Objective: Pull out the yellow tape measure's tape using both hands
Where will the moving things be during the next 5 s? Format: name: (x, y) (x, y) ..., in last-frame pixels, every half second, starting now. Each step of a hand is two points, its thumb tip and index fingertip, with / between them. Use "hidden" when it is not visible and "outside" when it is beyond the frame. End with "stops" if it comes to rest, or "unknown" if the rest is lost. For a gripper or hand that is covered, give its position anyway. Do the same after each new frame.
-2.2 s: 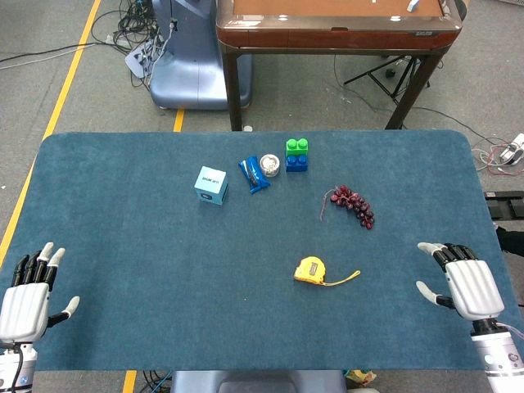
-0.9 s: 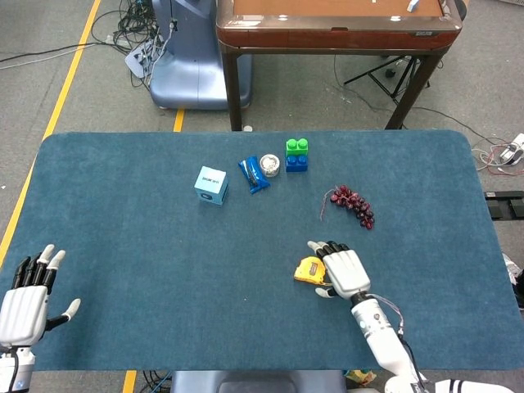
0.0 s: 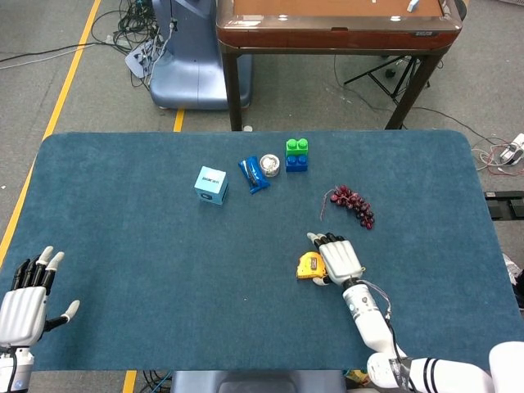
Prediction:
yellow tape measure: (312, 266) (312, 263) (312, 263) (312, 263) (310, 262) (304, 260) (274, 249) (237, 246) (222, 242) (211, 241) (205, 239)
left robot hand: (77, 302)/(62, 254) (77, 303)/(62, 255) (76, 305)/(60, 256) (76, 306)/(61, 257) (79, 304)/(63, 255) (81, 297)/(67, 248) (109, 265)/(99, 217) (142, 251)/(131, 203) (160, 252)/(150, 206) (172, 254)/(162, 207) (180, 252)/(171, 206)
right robot hand: (314, 279)/(309, 235) (308, 278)/(300, 239) (312, 277)/(303, 242) (313, 276)/(305, 245) (311, 276)/(304, 244) (305, 274)/(298, 243) (275, 263)/(269, 230) (238, 261)/(235, 227) (223, 257)/(220, 223) (212, 256)/(210, 222) (206, 254)/(204, 221)

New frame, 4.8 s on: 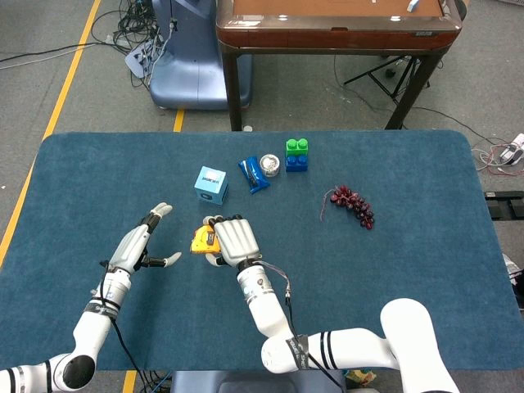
yellow tape measure: (206, 240) (204, 238) (201, 236) (199, 235) (196, 236) (197, 237) (199, 237) (202, 237) (204, 237) (207, 235) (208, 234)
left robot hand: (179, 254)/(171, 207) (181, 250)/(169, 204) (182, 248)/(169, 203) (183, 246)/(171, 204) (184, 249)/(171, 205) (183, 249)/(170, 205) (180, 247)/(167, 204) (173, 244)/(160, 206) (165, 240)/(156, 210) (160, 238)/(158, 218) (158, 236)/(160, 229)
right robot hand: (207, 255)/(205, 221) (204, 252)/(203, 219) (201, 251)/(201, 218) (199, 250)/(199, 217) (196, 251)/(196, 218) (196, 253)/(196, 220) (199, 252)/(199, 219) (201, 251)/(202, 219) (204, 251)/(204, 219) (207, 249)/(207, 217) (208, 248)/(209, 216)

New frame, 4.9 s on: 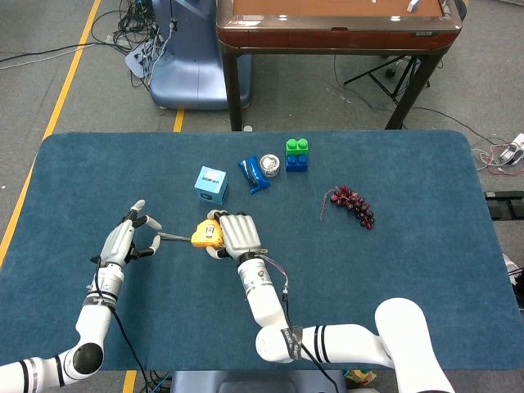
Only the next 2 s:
yellow tape measure: (208, 234) (210, 233) (214, 234) (228, 233) (248, 235)
left robot hand: (158, 237)/(161, 228) (156, 236)/(159, 233) (156, 237)/(159, 236) (151, 238)/(155, 237) (147, 239)/(151, 237)
right robot hand: (208, 248)/(209, 216) (209, 247)/(210, 215) (214, 247)/(214, 215) (227, 246)/(227, 215) (247, 249)/(246, 217)

